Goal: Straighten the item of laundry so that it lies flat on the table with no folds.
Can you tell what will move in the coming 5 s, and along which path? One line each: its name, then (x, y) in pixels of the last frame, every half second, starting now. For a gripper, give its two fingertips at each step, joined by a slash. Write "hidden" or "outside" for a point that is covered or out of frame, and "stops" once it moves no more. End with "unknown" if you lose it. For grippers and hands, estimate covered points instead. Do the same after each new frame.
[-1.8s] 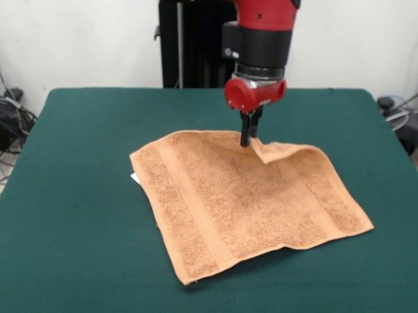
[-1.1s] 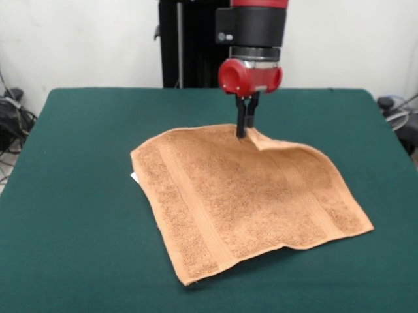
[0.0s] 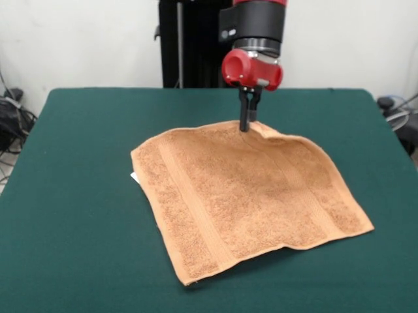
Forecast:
orange towel: (240, 190) (240, 189) (243, 177) (247, 171) (247, 179) (247, 183) (243, 177) (245, 163) (244, 178) (244, 182) (244, 182)
gripper: (251, 130)/(251, 130) (245, 121)/(245, 121) (255, 93)/(255, 93) (268, 78)/(268, 78) (255, 93)/(255, 93) (257, 100)/(257, 100) (252, 90)/(252, 90) (257, 74)/(257, 74) (259, 79)/(250, 73) stops

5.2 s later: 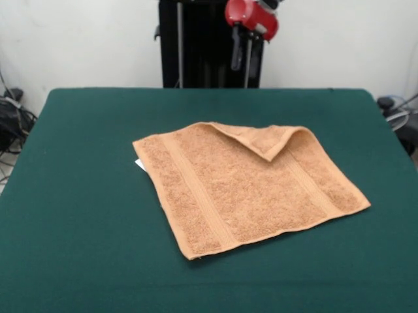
gripper: (249, 73)/(238, 68) (230, 69)/(217, 68) (225, 77)/(209, 81) (232, 88)/(215, 93) (226, 105)/(211, 110) (231, 121)/(218, 126) (248, 137)/(238, 141) (238, 143)/(228, 146) (224, 143)/(214, 147) (224, 142)/(215, 146) (215, 145)/(207, 149)

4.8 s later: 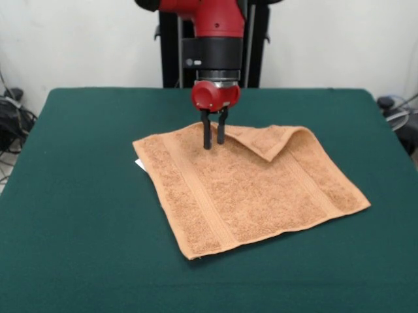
gripper: (222, 142)/(213, 146) (213, 146)/(204, 150) (199, 147)/(189, 152) (200, 146)/(191, 152) (243, 142)/(238, 148) (260, 136)/(257, 141) (251, 133)/(247, 137) (243, 128)/(237, 132) (224, 129)/(213, 135) (240, 127)/(228, 135) (272, 120)/(264, 128)

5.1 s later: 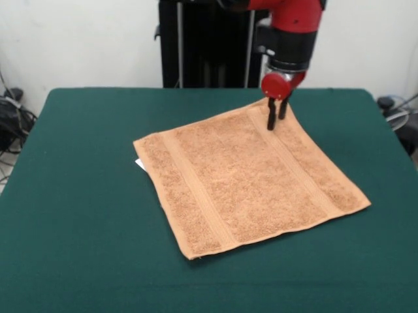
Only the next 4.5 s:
gripper: (282, 118)/(275, 126) (272, 117)/(264, 125) (251, 115)/(242, 120) (242, 112)/(232, 114) (227, 109)/(217, 111) (206, 114)/(188, 117) (200, 110)/(179, 114) (222, 117)/(199, 122) (226, 120)/(202, 126) (227, 121)/(203, 127)

